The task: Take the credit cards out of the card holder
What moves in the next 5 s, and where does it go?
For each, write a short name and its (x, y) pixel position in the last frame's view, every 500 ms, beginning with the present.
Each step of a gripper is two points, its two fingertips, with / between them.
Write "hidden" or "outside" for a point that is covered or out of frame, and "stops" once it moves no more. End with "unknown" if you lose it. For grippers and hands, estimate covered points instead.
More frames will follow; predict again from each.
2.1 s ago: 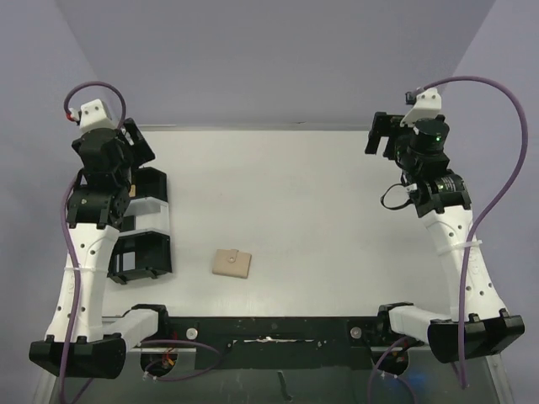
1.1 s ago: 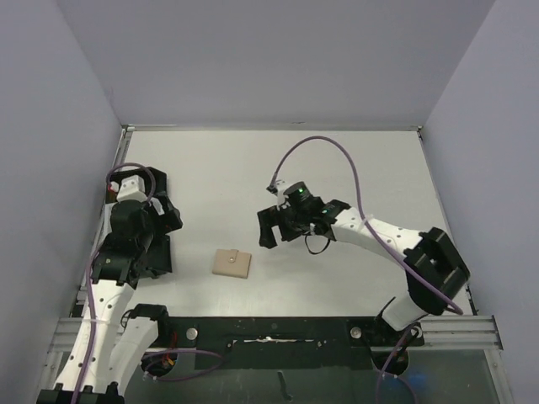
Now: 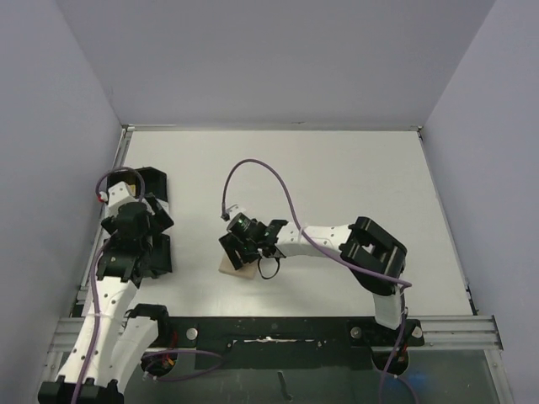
tan card holder: (239, 264) (266, 266) (271, 266) stops
black and white three-compartment tray: (141, 224) (141, 224) (141, 224) (141, 224) (143, 223) (157, 216) (192, 207) (238, 203) (275, 205) stops
robot's left gripper: (137, 227)/(162, 213) (137, 230)/(158, 209) (127, 240)/(143, 215) (134, 245)/(143, 227) (141, 241)/(147, 229) (148, 231)/(151, 224) (178, 220)/(182, 215) (229, 210)/(234, 208) (253, 208)/(260, 206) (241, 201)/(261, 196) (202, 222)/(221, 210)
robot's right gripper: (235, 261)/(251, 251) (266, 262)/(286, 257) (268, 240)/(292, 233) (272, 237)/(297, 229) (274, 237)/(300, 230) (277, 239)/(303, 231) (282, 241)/(308, 235) (301, 243)/(328, 244) (317, 239)/(340, 245) (294, 246)/(313, 245) (264, 258)/(276, 253)

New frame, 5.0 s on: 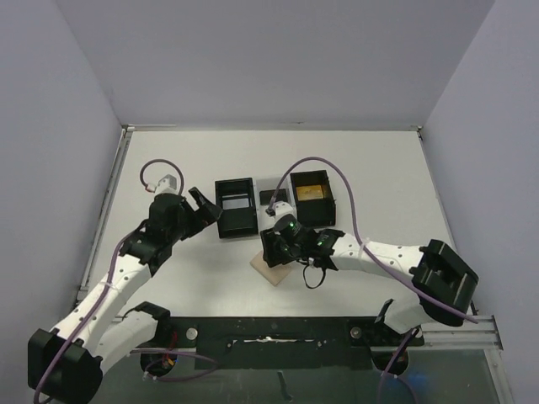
tan card holder: (271, 266) (271, 266) (275, 262) (283, 257) (292, 253) (292, 252) (285, 251) (267, 254) (264, 261) (277, 264) (279, 264)
robot's left gripper: (201, 221)/(221, 209) (207, 241)/(222, 230) (228, 259)/(241, 252) (238, 266)/(251, 259) (248, 260)/(262, 255) (250, 258)/(264, 253) (258, 250)/(273, 247) (250, 255)/(266, 252) (234, 258)/(250, 253) (252, 255)/(267, 253) (260, 264)/(273, 262)
robot's right gripper: (265, 257)/(278, 252) (266, 265)/(275, 261) (271, 259)/(272, 258) (285, 247)/(286, 247) (311, 254)/(318, 256) (311, 252)/(314, 253) (299, 246)/(299, 246) (268, 246)/(268, 246) (282, 250)/(282, 250) (310, 267)/(311, 267) (309, 264)/(309, 264)

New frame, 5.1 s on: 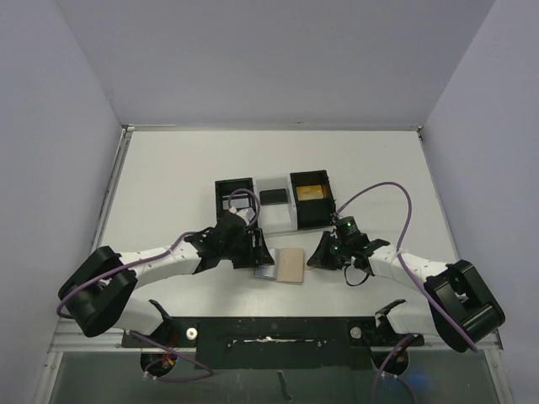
robot's left gripper: (261, 264)/(274, 263) (267, 264)/(279, 262) (292, 258)/(300, 257) (289, 273)/(296, 272) (289, 272)/(296, 272) (262, 257)/(274, 257) (224, 248)/(238, 242) (223, 255)/(236, 250) (229, 259)/(242, 254) (245, 266)/(255, 264) (256, 273)/(263, 272)
robot's right gripper: (309, 264)/(309, 264) (308, 263)/(309, 264) (310, 259)/(318, 262) (303, 237)/(307, 239) (279, 241)/(282, 242) (284, 258)/(291, 259) (260, 256)/(281, 257) (262, 260)/(279, 259) (260, 261)/(275, 262) stops

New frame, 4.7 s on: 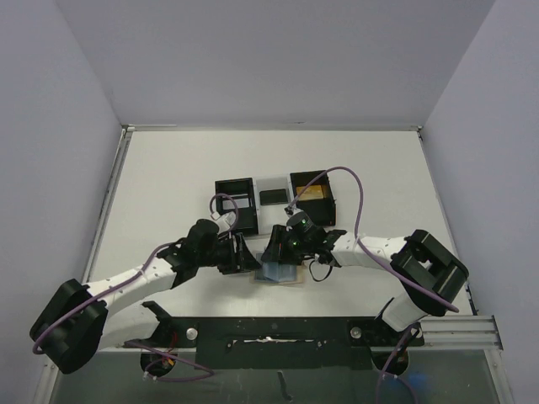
robot's left gripper: (252, 269)/(261, 267) (258, 275)/(265, 273) (258, 272)/(266, 271) (254, 270)/(262, 269) (262, 266)/(270, 265) (282, 266)/(287, 266) (283, 271)/(287, 270) (276, 270)/(282, 270) (277, 269)/(283, 269) (277, 267)/(283, 266) (280, 264)/(285, 262)
robot's right gripper: (262, 259)/(273, 261) (262, 259)/(272, 262) (264, 260)/(274, 262) (268, 256)/(278, 259) (273, 254)/(283, 257) (278, 249)/(287, 252) (283, 254)/(288, 255) (295, 255)/(302, 257) (290, 261)/(295, 263) stops

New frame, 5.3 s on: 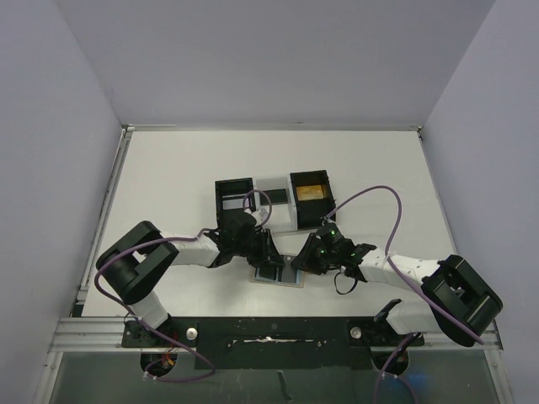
black credit card: (287, 269) (287, 269) (286, 269) (286, 269) (286, 272) (281, 273) (280, 274) (280, 274) (279, 274) stops
robot's left gripper: (281, 265)/(284, 264) (279, 261)/(286, 260) (282, 262)/(285, 261) (282, 262)/(283, 262) (280, 266)/(281, 266) (275, 268)/(275, 268) (275, 269)/(276, 269) (276, 277)/(278, 276) (274, 278)/(274, 278) stops
robot's right gripper: (293, 264)/(296, 266) (293, 264)/(296, 266) (292, 265)/(294, 266) (292, 265)/(294, 266) (293, 265)/(295, 266) (296, 264)/(299, 265) (283, 265)/(288, 267) (284, 267)/(288, 269) (285, 266)/(289, 268) (283, 265)/(289, 267) (275, 270)/(280, 271)

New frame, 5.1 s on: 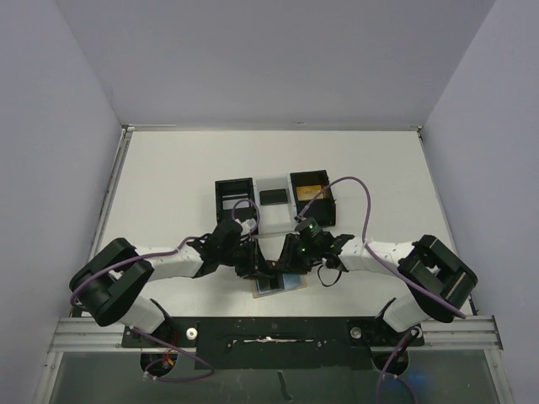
black credit card: (275, 274) (268, 271) (257, 261) (247, 252) (246, 242) (258, 231) (268, 236) (269, 238) (270, 240) (272, 235) (272, 236)
robot's left gripper: (272, 276)/(274, 275) (269, 269)/(269, 269) (252, 260)/(252, 260) (244, 251)/(244, 251) (244, 241)/(244, 241) (258, 233)/(258, 233) (265, 238)/(265, 238) stops
robot's right gripper: (275, 270)/(280, 271) (282, 268)/(287, 270) (281, 258)/(288, 259) (278, 269)/(283, 269) (280, 220)/(305, 220) (284, 215)/(300, 211) (273, 232)/(276, 228) (272, 236)/(272, 235) stops

